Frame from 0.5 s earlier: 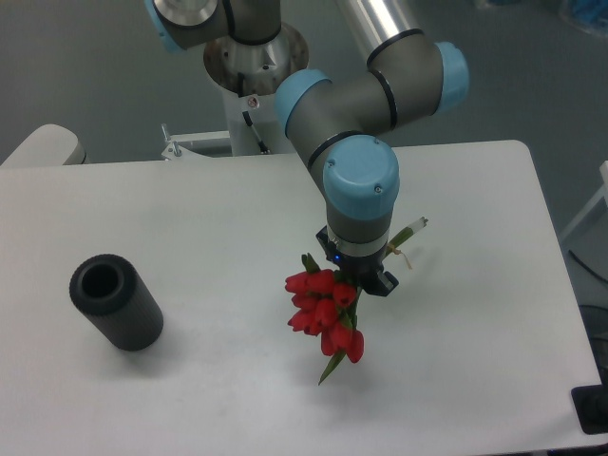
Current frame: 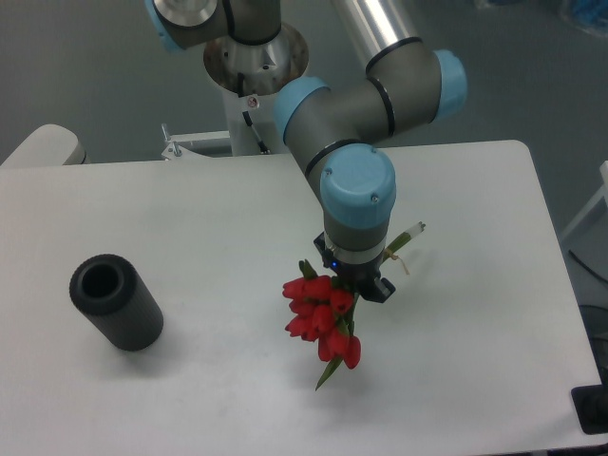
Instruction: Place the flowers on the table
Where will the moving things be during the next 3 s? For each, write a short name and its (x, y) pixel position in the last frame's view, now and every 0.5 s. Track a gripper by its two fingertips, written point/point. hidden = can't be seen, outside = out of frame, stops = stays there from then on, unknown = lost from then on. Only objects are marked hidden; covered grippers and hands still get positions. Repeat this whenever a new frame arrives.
red tulip bouquet: (341, 303) (319, 321) (296, 338) (286, 343) (281, 348) stops
gripper: (352, 286)/(352, 286) (340, 301)/(340, 301) (308, 323)/(308, 323) (300, 335)/(291, 324) (309, 351)/(276, 309) (346, 334)/(309, 292) (385, 288)/(348, 247)

